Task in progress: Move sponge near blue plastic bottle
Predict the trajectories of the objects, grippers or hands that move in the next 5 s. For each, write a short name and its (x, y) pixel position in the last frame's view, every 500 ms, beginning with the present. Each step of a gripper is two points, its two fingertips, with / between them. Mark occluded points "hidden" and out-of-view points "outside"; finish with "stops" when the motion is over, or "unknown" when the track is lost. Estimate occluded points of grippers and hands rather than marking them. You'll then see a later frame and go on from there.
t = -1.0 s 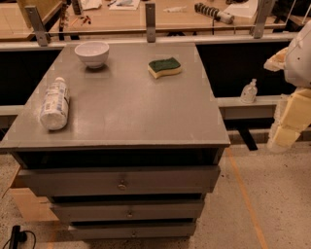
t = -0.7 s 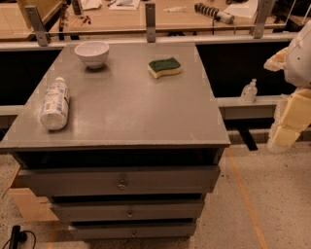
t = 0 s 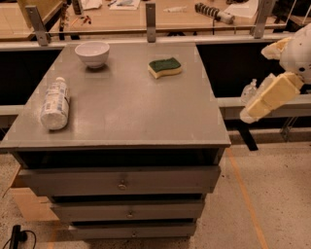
green and yellow sponge: (165, 68) (165, 68) (165, 68) (165, 68) (165, 68) (165, 68) (165, 68) (165, 67) (166, 66) (162, 65) (155, 58)
robot gripper: (244, 117)/(264, 52) (221, 95)/(252, 51) (203, 79)/(242, 46) (188, 81)/(228, 48) (170, 79)/(211, 49) (157, 76)/(198, 50) (150, 73)/(189, 51) (150, 70)/(181, 54) (152, 71)/(172, 59) (150, 69)/(169, 57) (145, 65)/(166, 51)

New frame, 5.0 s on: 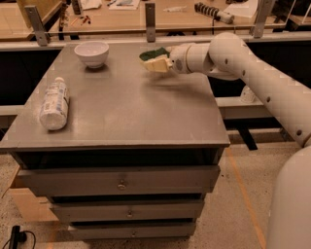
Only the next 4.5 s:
green and yellow sponge: (155, 58) (145, 58) (135, 59) (121, 65) (109, 72) (98, 79) (91, 84) (91, 87) (95, 89) (96, 91)
robot gripper: (145, 65)/(166, 51) (136, 66)/(154, 47) (127, 68)/(146, 47) (114, 75)/(130, 53) (103, 83)/(119, 58) (92, 89)/(107, 64) (85, 93)/(99, 69) (84, 96)/(99, 70) (85, 98)/(102, 69) (93, 90)/(120, 54)

